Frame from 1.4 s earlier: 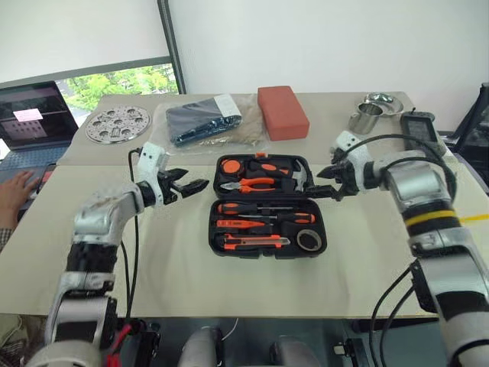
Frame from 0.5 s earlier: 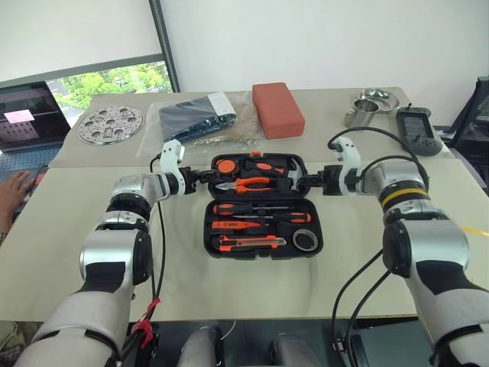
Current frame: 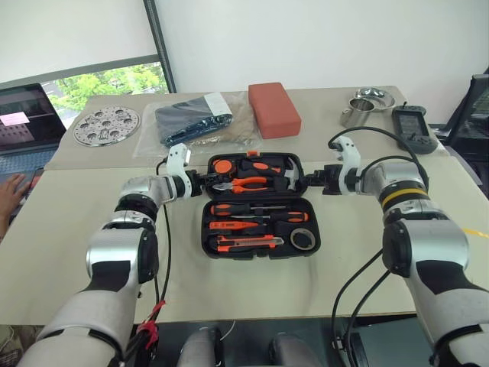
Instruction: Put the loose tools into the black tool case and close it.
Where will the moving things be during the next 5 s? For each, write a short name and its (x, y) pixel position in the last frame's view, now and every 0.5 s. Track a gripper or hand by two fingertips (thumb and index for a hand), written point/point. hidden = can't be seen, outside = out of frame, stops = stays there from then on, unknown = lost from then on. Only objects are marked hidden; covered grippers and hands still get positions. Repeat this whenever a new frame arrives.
black tool case with orange latch: (260, 207) (257, 203) (254, 199) (248, 215) (247, 234) (246, 235) (244, 219) (244, 207) stops
left gripper: (225, 177)/(219, 179) (216, 173)/(211, 173) (207, 168)/(204, 167) (196, 190)/(195, 191) (188, 205)/(184, 221) (183, 226)/(178, 220) (206, 248)/(203, 235) (220, 253)/(217, 250) (200, 276)/(198, 273) (237, 210)/(235, 207) (255, 200)/(252, 197)
right gripper: (300, 180)/(302, 181) (302, 182)/(304, 182) (304, 184)/(306, 184) (304, 208)/(305, 209) (309, 237)/(308, 255) (304, 258)/(305, 267) (298, 230)/(300, 227) (314, 194)/(317, 191) (318, 200)/(322, 198) (282, 235)/(294, 226) (258, 244)/(276, 234)
human hand: (12, 177)/(24, 175) (10, 179)/(22, 177) (9, 181)/(20, 178) (9, 185)/(21, 182) (11, 184)/(23, 180) (35, 167)/(48, 164) (53, 157)/(66, 154) (51, 158)/(64, 154) (50, 156)/(63, 152) (50, 153)/(62, 149) (51, 151)/(64, 147)

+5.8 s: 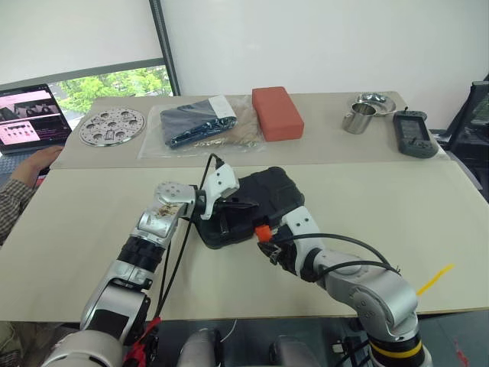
black tool case with orange latch: (248, 207) (248, 206) (248, 206) (248, 206) (248, 206) (248, 206) (246, 205) (242, 204) stops
left gripper: (259, 205)/(256, 203) (259, 205)/(256, 203) (260, 206)/(257, 204) (260, 206)/(257, 204) (260, 206)/(257, 204) (259, 206)/(256, 204) (258, 206)/(255, 204) (258, 207)/(254, 205) (252, 211)/(249, 207) (223, 217)/(215, 208) (188, 242)/(172, 222)
right gripper: (258, 244)/(272, 235) (258, 239)/(272, 230) (260, 235)/(273, 227) (263, 234)/(274, 227) (265, 235)/(275, 229) (265, 235)/(274, 228) (263, 234)/(271, 227) (258, 228)/(265, 222) (255, 217)/(262, 212) (282, 221)/(290, 214) (309, 229)/(322, 216)
human hand: (50, 152)/(63, 148) (29, 166)/(41, 163) (12, 179)/(22, 176) (9, 181)/(20, 177) (7, 182)/(18, 178) (5, 182)/(16, 178) outside outside outside outside outside

